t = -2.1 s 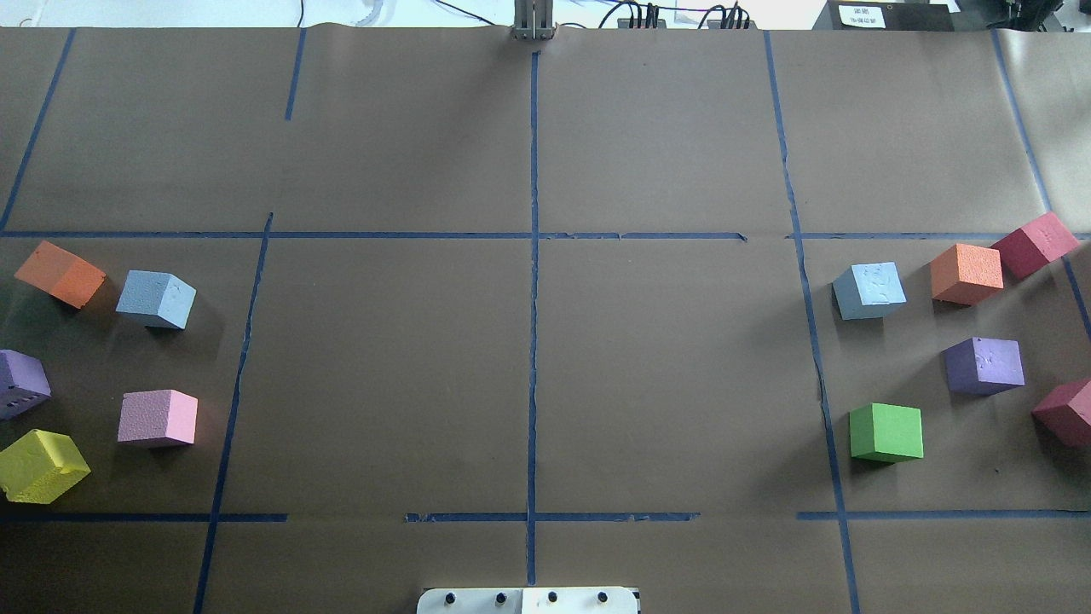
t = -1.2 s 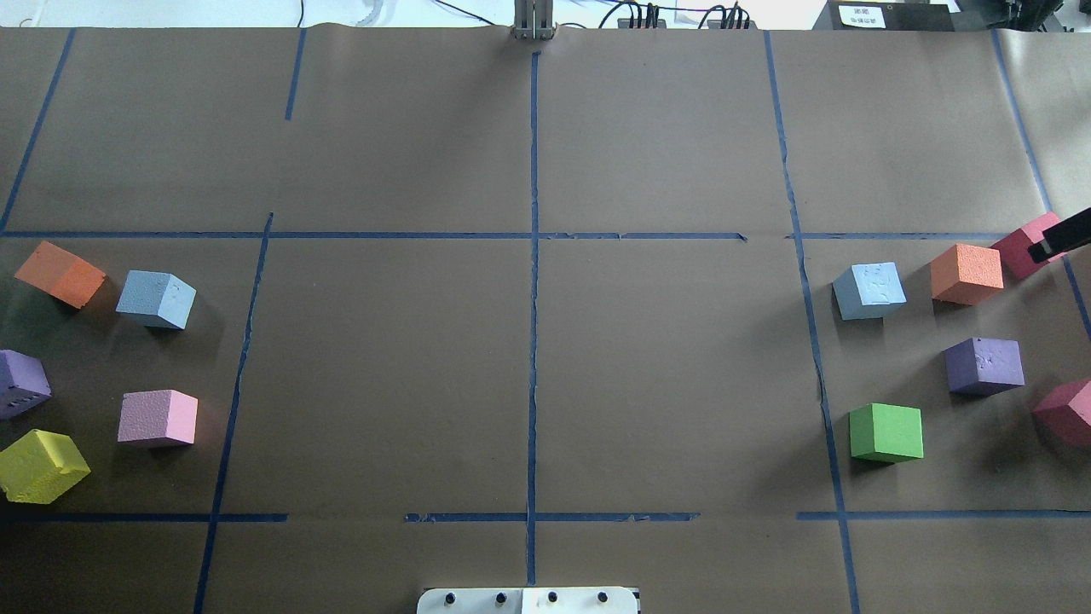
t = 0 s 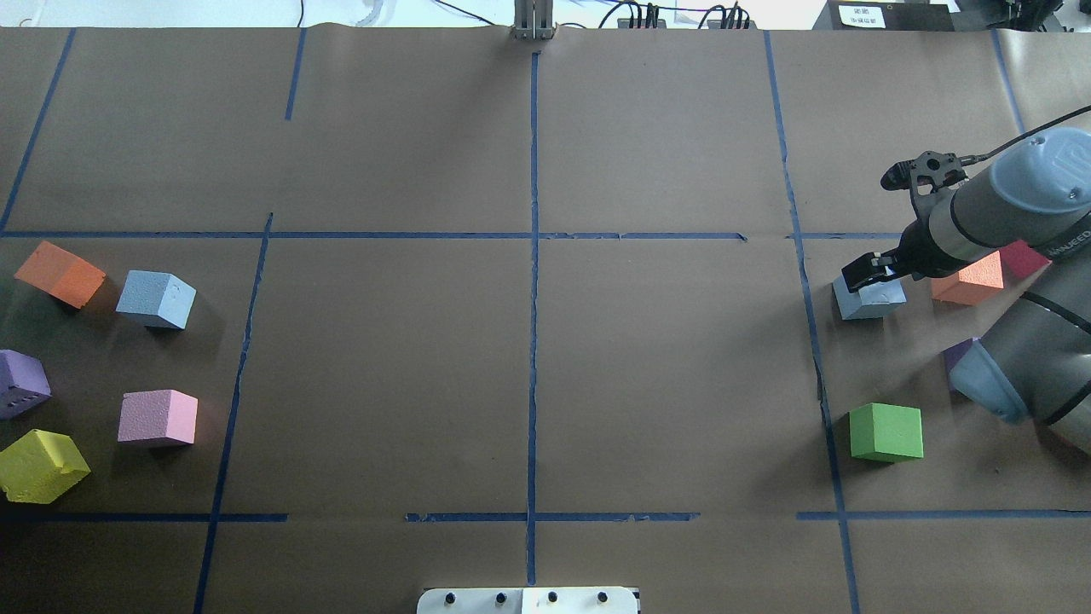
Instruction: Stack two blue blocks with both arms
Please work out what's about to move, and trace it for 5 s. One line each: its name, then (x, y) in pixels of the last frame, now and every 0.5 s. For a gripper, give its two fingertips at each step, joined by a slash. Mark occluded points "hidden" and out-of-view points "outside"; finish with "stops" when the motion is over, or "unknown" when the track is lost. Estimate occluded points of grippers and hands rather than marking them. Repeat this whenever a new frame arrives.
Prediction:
light blue block: (869, 292) (852, 282) (834, 273) (693, 270) (537, 271) (525, 285) stops
robot's right gripper: (848, 286)/(906, 275) (839, 306)/(894, 294) (817, 294)/(854, 286) (647, 268)/(688, 267) (515, 280)/(555, 284) (500, 290)/(547, 293) (492, 242)/(557, 249) (669, 152)/(737, 149) (972, 151)/(1032, 128) outside outside

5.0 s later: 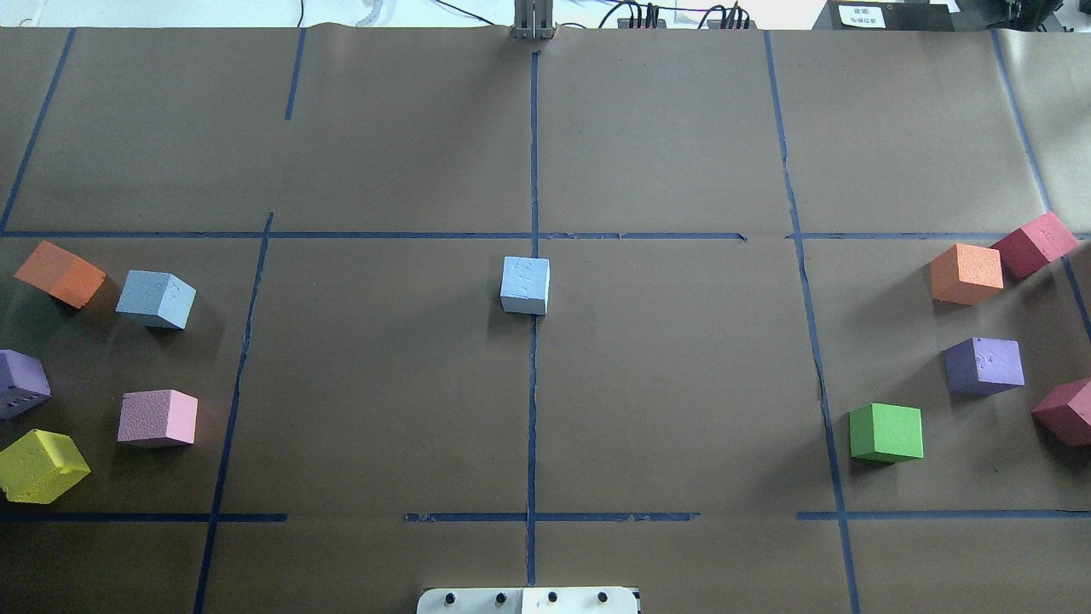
light blue block: (155, 298) (155, 298) (158, 300) (161, 301) (179, 298) (313, 261) (409, 246) (463, 257) (516, 269) stops
robot's left gripper: outside (69, 255)/(130, 263) (115, 277)/(175, 282) (137, 294)/(193, 301) (160, 296)/(197, 301) (256, 246)/(295, 248) (452, 246)/(493, 246) (507, 275)/(546, 277) (501, 265)/(540, 269) (499, 259)/(537, 262) (497, 260)/(548, 265)

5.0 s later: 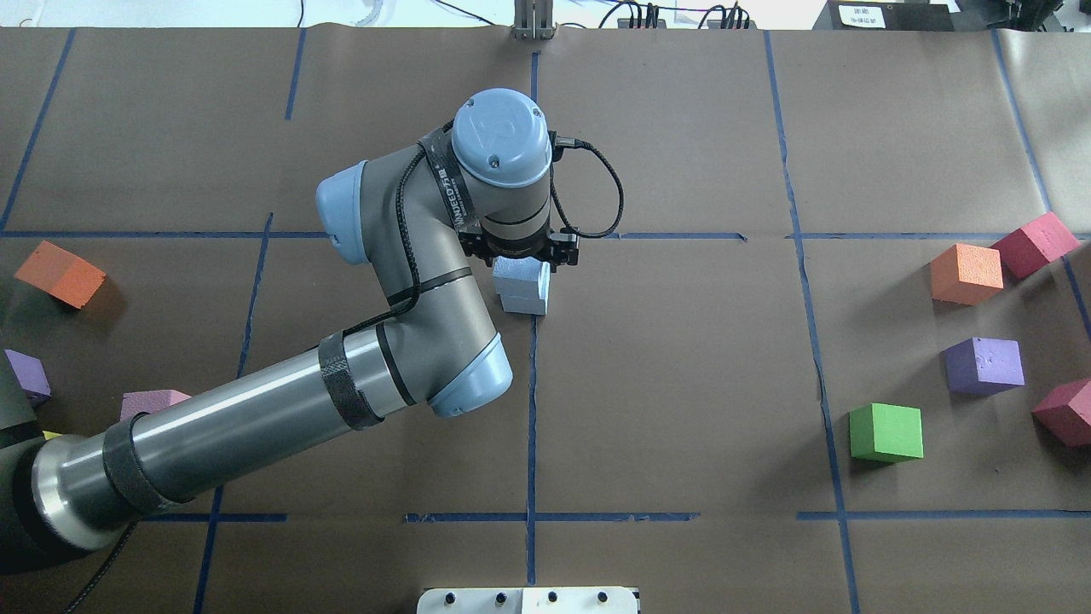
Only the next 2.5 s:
robot's left gripper: (497, 260)/(547, 265) (483, 245)/(550, 249) (320, 200)/(387, 214) outside/(59, 173) outside outside

